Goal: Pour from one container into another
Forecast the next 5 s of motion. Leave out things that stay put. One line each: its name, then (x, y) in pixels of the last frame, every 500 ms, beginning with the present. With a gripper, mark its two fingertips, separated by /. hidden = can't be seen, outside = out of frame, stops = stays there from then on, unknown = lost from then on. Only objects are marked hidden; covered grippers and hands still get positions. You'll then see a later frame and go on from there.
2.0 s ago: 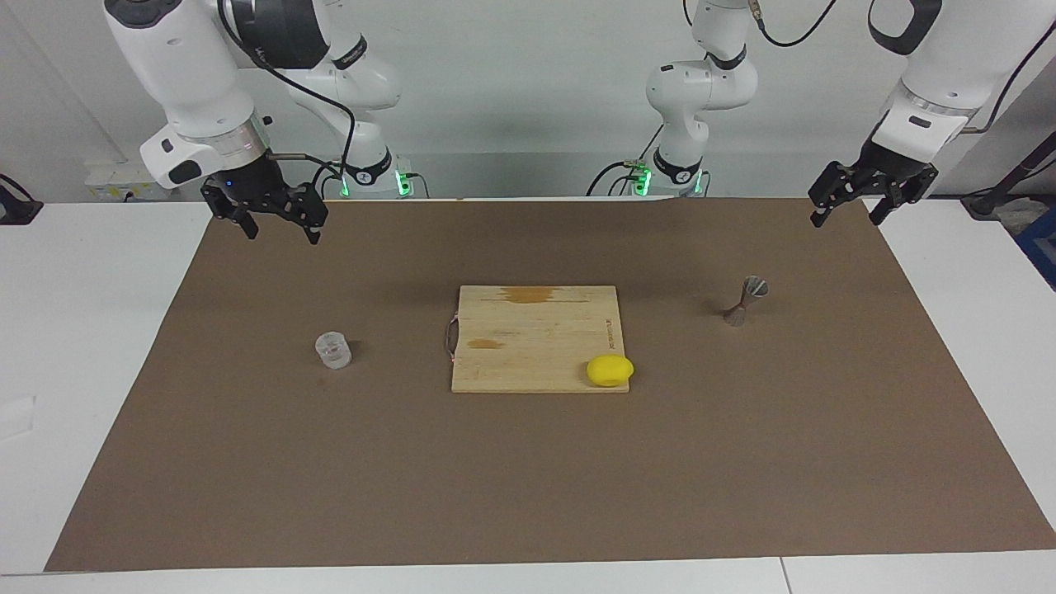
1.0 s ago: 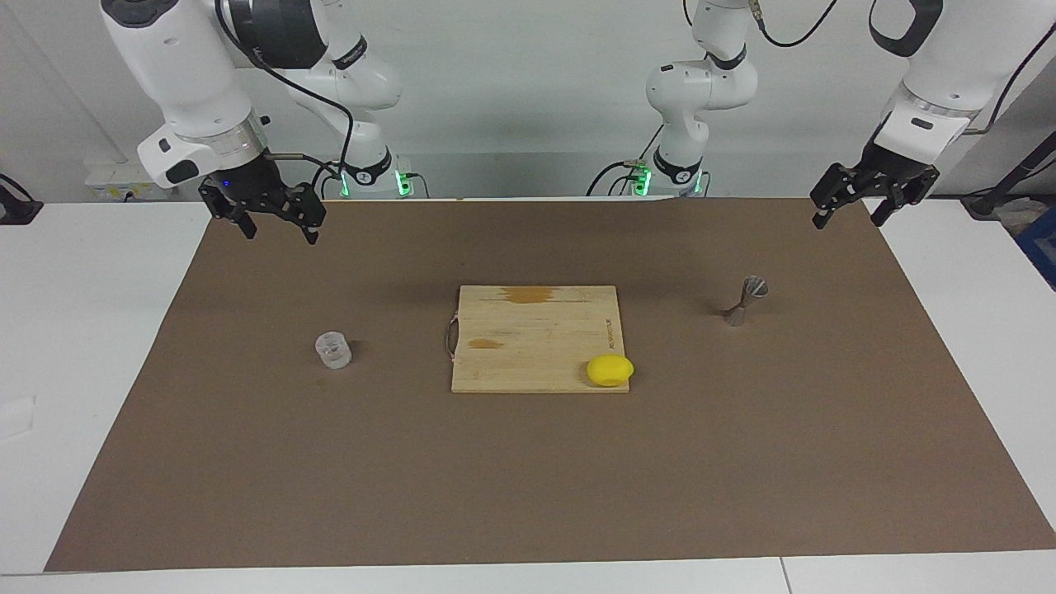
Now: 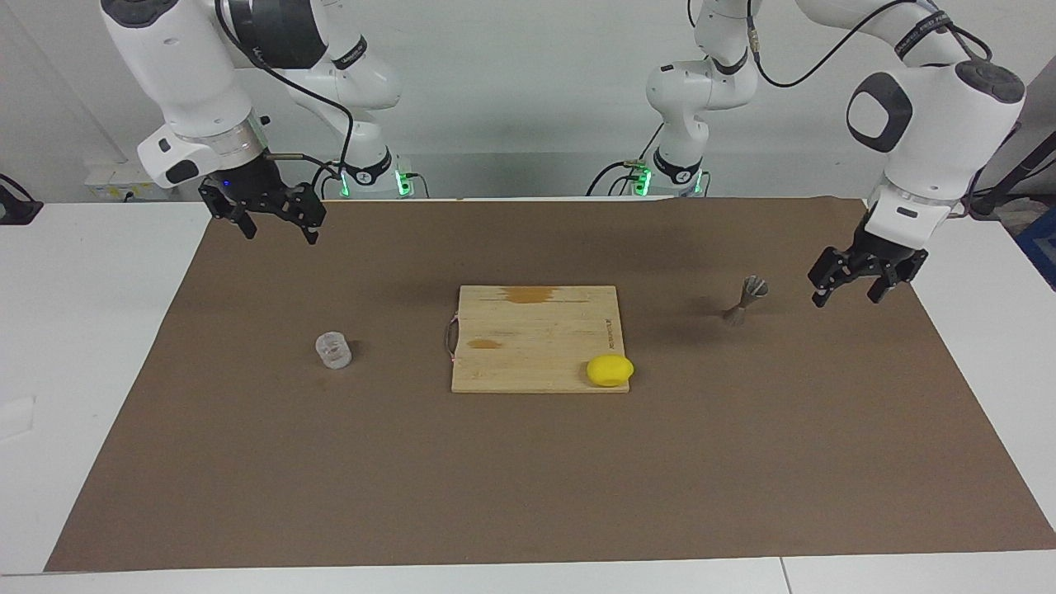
robot's left gripper: (820, 318)/(870, 314) (821, 328)/(869, 322) (807, 327)/(855, 321) (772, 306)/(820, 304) (801, 277)/(842, 306) (789, 257)/(813, 301) (779, 263)/(798, 300) (745, 266)/(761, 301) (729, 264)/(743, 300) (728, 274)/(736, 291) (725, 281)/(729, 289)

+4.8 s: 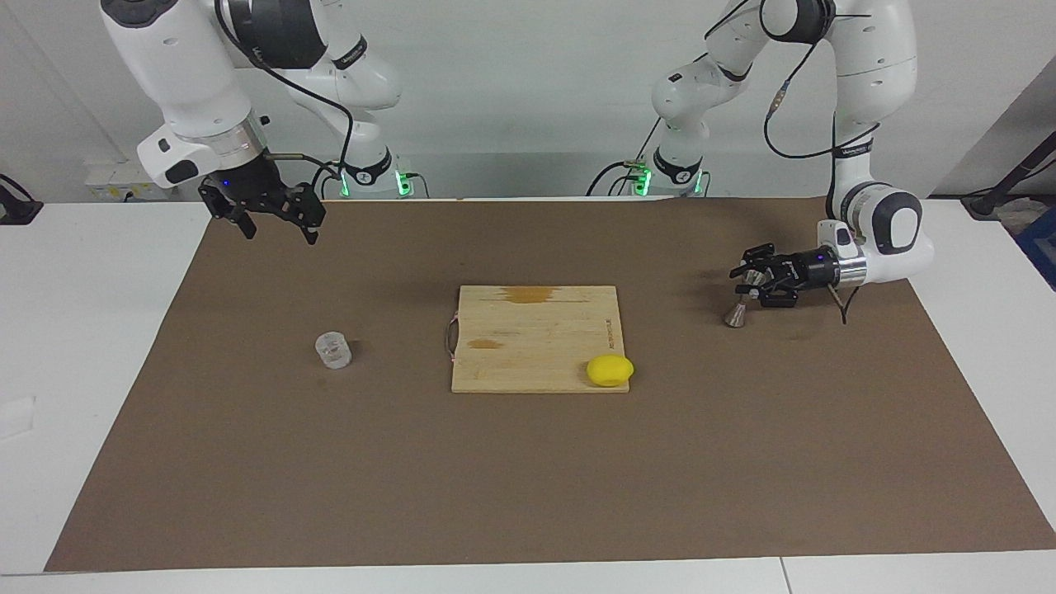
metal jigger: (744, 300) (732, 302) (679, 299) (613, 294) (528, 292) (508, 309) (506, 314) (505, 319) (507, 322) stops
robot's left gripper: (729, 280)/(732, 288) (713, 277)/(715, 286) (661, 273)/(663, 282) (564, 275)/(566, 284) (500, 278)/(504, 288) (482, 306)/(485, 315) (483, 310)/(487, 319) (478, 309)/(481, 318) (477, 307)/(485, 325) (485, 298)/(503, 338) (529, 303)/(548, 343)
robot's right gripper: (254, 234)/(312, 239) (254, 234)/(311, 239) (254, 234)/(311, 239) (253, 234)/(311, 239) (244, 235)/(301, 241) (251, 244)/(304, 254) (276, 250)/(308, 277) (288, 290)/(296, 328) (291, 326)/(287, 368) (315, 337)/(309, 377) (326, 335)/(322, 374)

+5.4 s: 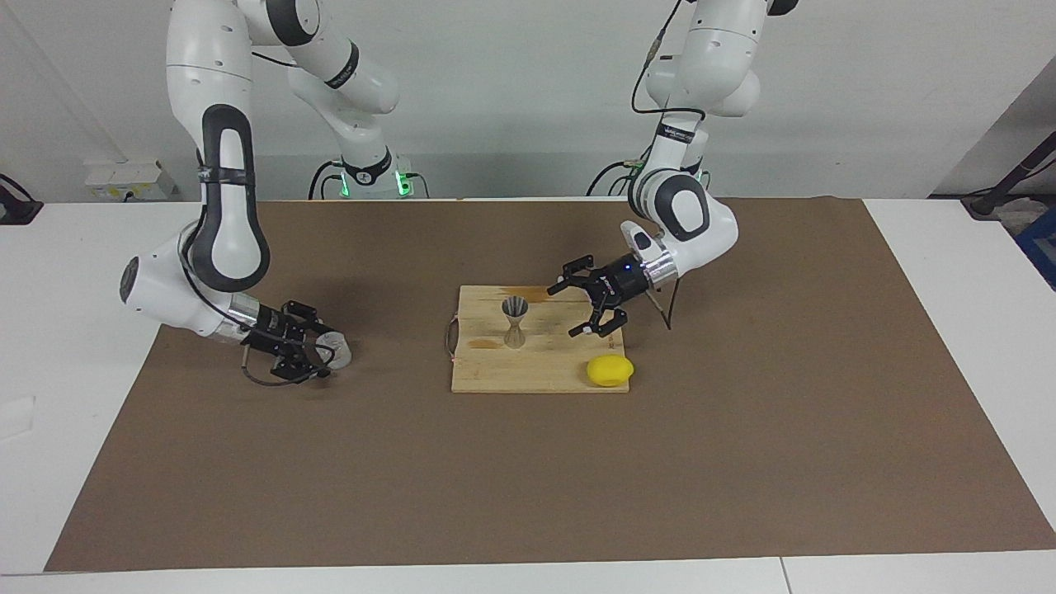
small clear cup: (333, 350) (333, 350) (333, 348) (371, 341) (418, 328) (451, 314) (481, 302) (478, 302) (478, 304) (488, 304) (488, 304)
robot's left gripper: (551, 295)/(571, 334) (622, 300)/(642, 336) (754, 272)/(774, 308) (839, 229)/(874, 270) (853, 201)/(903, 231) (857, 209)/(905, 217) (846, 213)/(894, 209) (824, 211)/(876, 210) (829, 212)/(882, 209) (829, 212)/(882, 210) (836, 217)/(890, 214)
robot's right gripper: (332, 335)/(329, 373) (338, 342)/(336, 369) (337, 342)/(335, 363) (388, 334)/(388, 356) (426, 325)/(426, 348) (455, 310)/(456, 332) (472, 301)/(477, 322) (472, 298)/(479, 317) (476, 298)/(485, 316) (483, 299)/(495, 316) (481, 301)/(493, 318)

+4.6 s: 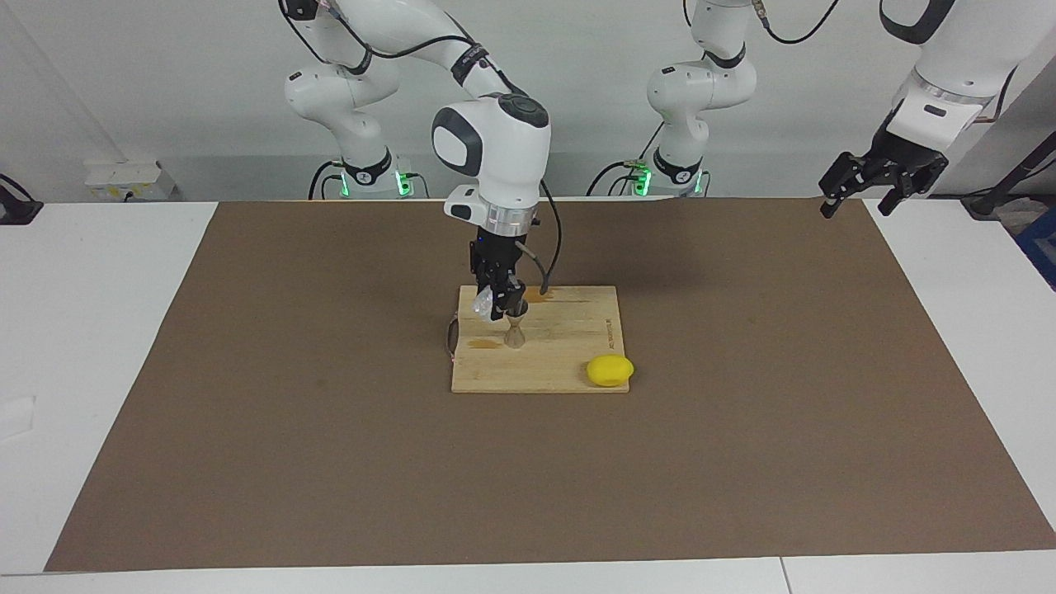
small clear cup: (490, 304) (488, 305) (484, 307) (473, 312) (447, 321) (411, 329) (376, 337) stops
robot's right gripper: (483, 300)/(496, 316) (480, 301)/(493, 318) (482, 300)/(492, 318) (475, 305)/(480, 325) (435, 321)/(435, 344) (398, 329)/(396, 350) (381, 333)/(378, 354) (380, 330)/(375, 359) (359, 313)/(357, 350) (321, 291)/(351, 314) (288, 264)/(340, 272)

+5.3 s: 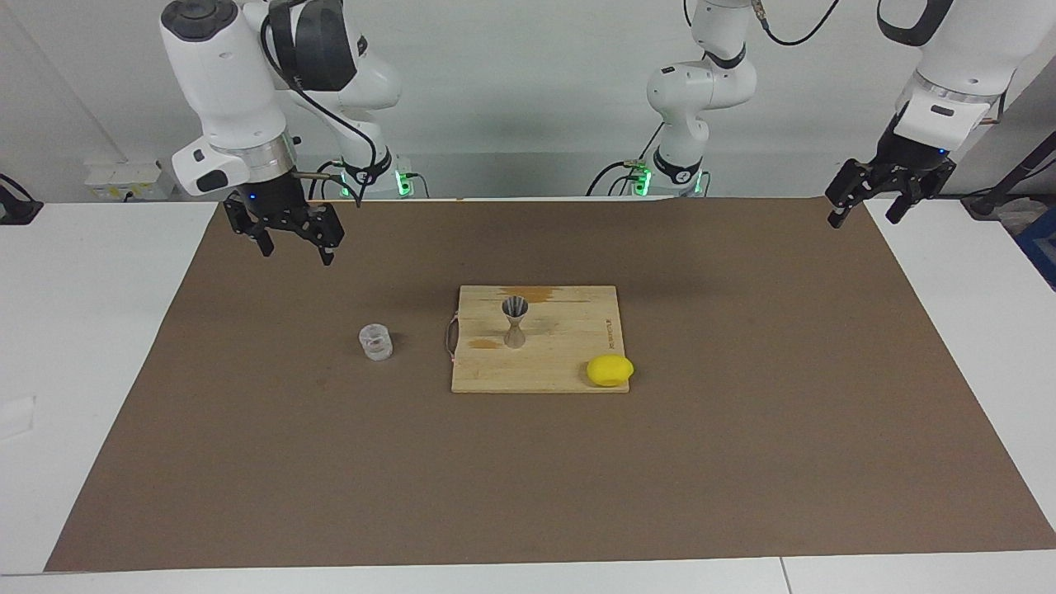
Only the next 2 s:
robot's left gripper: (839, 222)/(892, 218) (828, 223)/(882, 220) (817, 226)/(873, 224) stops

